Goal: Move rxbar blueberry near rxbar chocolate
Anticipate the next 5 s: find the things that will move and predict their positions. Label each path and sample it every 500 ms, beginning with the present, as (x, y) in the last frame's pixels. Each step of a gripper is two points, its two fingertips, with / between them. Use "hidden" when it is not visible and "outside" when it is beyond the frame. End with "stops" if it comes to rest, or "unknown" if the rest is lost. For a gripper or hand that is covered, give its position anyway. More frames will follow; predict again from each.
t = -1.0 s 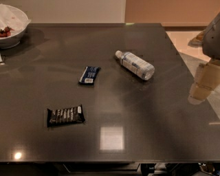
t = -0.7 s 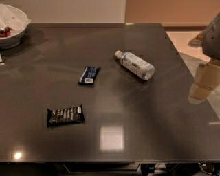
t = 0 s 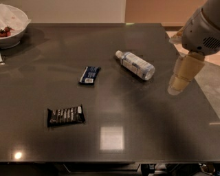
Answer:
robot gripper: (173, 92)/(171, 41) (151, 87)/(151, 40) (131, 84)/(132, 40) (112, 85)/(115, 45) (99, 87)/(104, 49) (90, 90)/(96, 54) (87, 91)/(93, 58) (87, 90)/(92, 59) (87, 88)/(91, 63) (87, 84)/(89, 67) (87, 83)/(89, 69)

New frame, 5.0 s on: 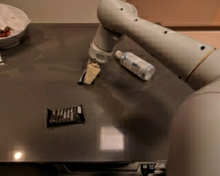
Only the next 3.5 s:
blue rxbar blueberry bar: (89, 75) (91, 77) (97, 83) (101, 93) (101, 108) (99, 114) (97, 115) (97, 115)
robot gripper: (87, 83)/(89, 69) (90, 84)/(90, 70) (97, 88)/(93, 72) (100, 93)/(95, 81) (96, 97)/(93, 94) (93, 102)/(91, 99) (95, 106)/(89, 97) (97, 110)/(87, 93)

